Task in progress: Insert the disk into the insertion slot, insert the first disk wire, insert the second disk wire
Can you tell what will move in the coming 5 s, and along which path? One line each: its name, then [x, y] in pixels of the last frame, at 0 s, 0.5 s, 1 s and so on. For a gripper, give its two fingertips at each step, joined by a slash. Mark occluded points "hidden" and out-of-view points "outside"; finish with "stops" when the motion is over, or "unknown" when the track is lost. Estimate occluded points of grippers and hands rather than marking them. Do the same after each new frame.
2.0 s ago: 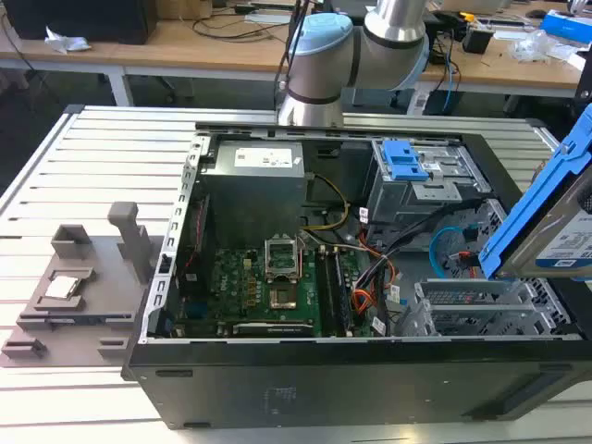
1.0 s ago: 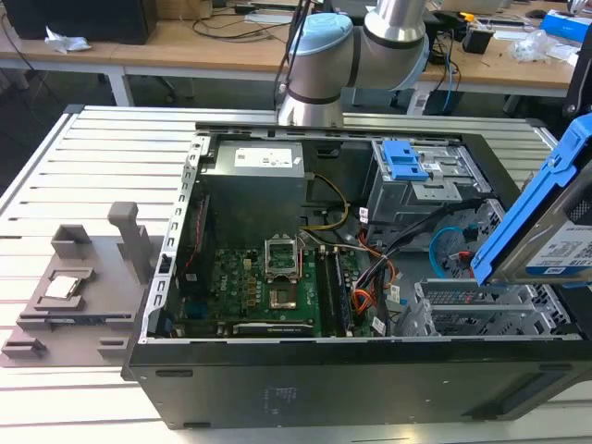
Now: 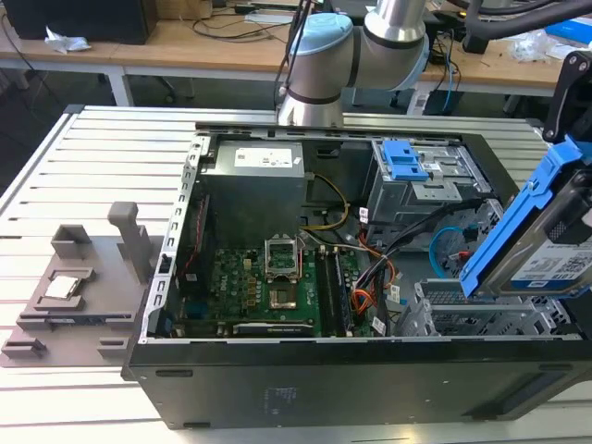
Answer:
hard disk in blue caddy: [559, 222] [551, 218] [546, 214] [536, 220] [526, 227] [519, 233] [512, 239] [506, 244] [501, 250] [496, 255] [495, 256]
gripper: [549, 203]/[567, 228] [537, 199]/[555, 223] [531, 195]/[548, 219] [523, 199]/[539, 222] [515, 208]/[530, 231] [509, 215]/[523, 237] [502, 219]/[516, 241] [496, 221]/[509, 243] [490, 230]/[502, 252] [484, 239]/[495, 261] [483, 241]/[494, 262]

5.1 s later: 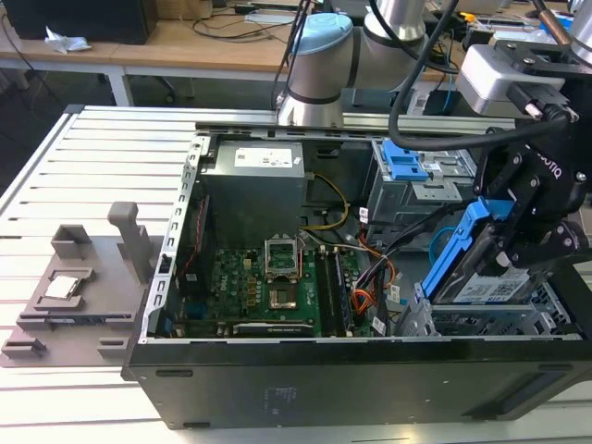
hard disk in blue caddy: [495, 256] [484, 275] [465, 305] stops
gripper: [483, 241]/[494, 263] [481, 236]/[497, 266] [480, 232]/[500, 270] [481, 236]/[498, 267] [487, 249]/[490, 254] [488, 251]/[489, 252] [495, 250]/[495, 251] [502, 251]/[502, 251] [501, 253]/[501, 254] [498, 259]/[498, 259] [498, 263]/[498, 264]

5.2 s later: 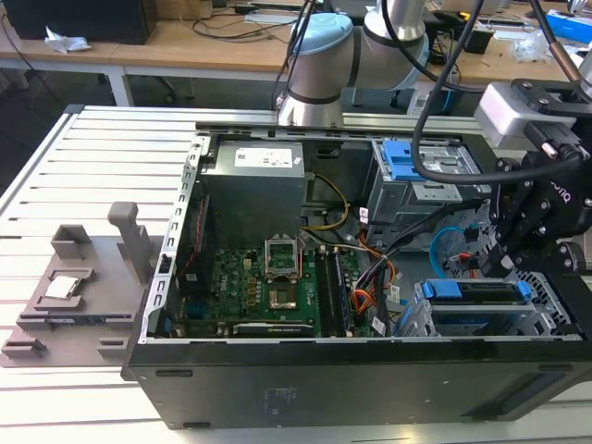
gripper: [498, 264]/[498, 264] [498, 264]/[498, 265] [498, 264]/[498, 265] [496, 260]/[501, 269] [491, 251]/[503, 272] [487, 243]/[498, 264] [483, 242]/[493, 262] [478, 240]/[488, 259] [478, 241]/[487, 260] [481, 249]/[483, 253] [481, 249]/[483, 253]

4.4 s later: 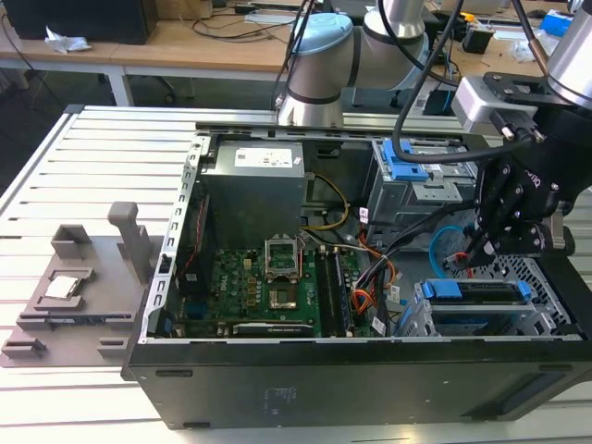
red and orange power wire with black connector: [464, 261] [464, 261] [467, 261] [472, 262] [477, 263] [483, 264] [488, 265] [491, 266] [486, 267] [478, 268] [479, 270]
gripper: [480, 247]/[484, 255] [481, 249]/[483, 253] [485, 249]/[487, 254] [496, 249]/[499, 254] [500, 251]/[502, 255] [503, 252]/[506, 256] [510, 256]/[513, 260] [517, 260]/[519, 265] [507, 263]/[509, 267] [498, 265]/[500, 270] [498, 266]/[501, 271]

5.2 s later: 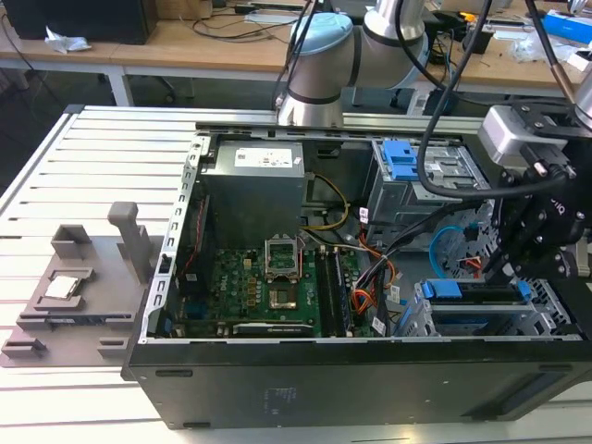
gripper: [498, 266]/[501, 271] [497, 268]/[500, 273] [499, 269]/[501, 274] [499, 271]/[501, 276] [499, 272]/[501, 277] [498, 270]/[502, 279] [501, 265]/[506, 276] [514, 247]/[520, 257] [521, 245]/[522, 245] [531, 232]/[531, 233] [532, 230]/[533, 230]

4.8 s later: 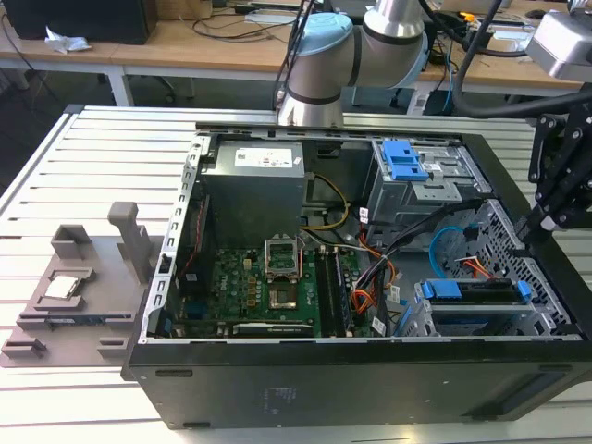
gripper: [532, 230]/[533, 231] [533, 230]/[533, 230] [533, 230]/[533, 230] [531, 226]/[535, 234] [528, 223]/[538, 238] [526, 225]/[539, 241] [497, 218]/[508, 233] [483, 215]/[494, 229] [474, 212]/[485, 226] [470, 215]/[481, 229] [468, 221]/[479, 234]

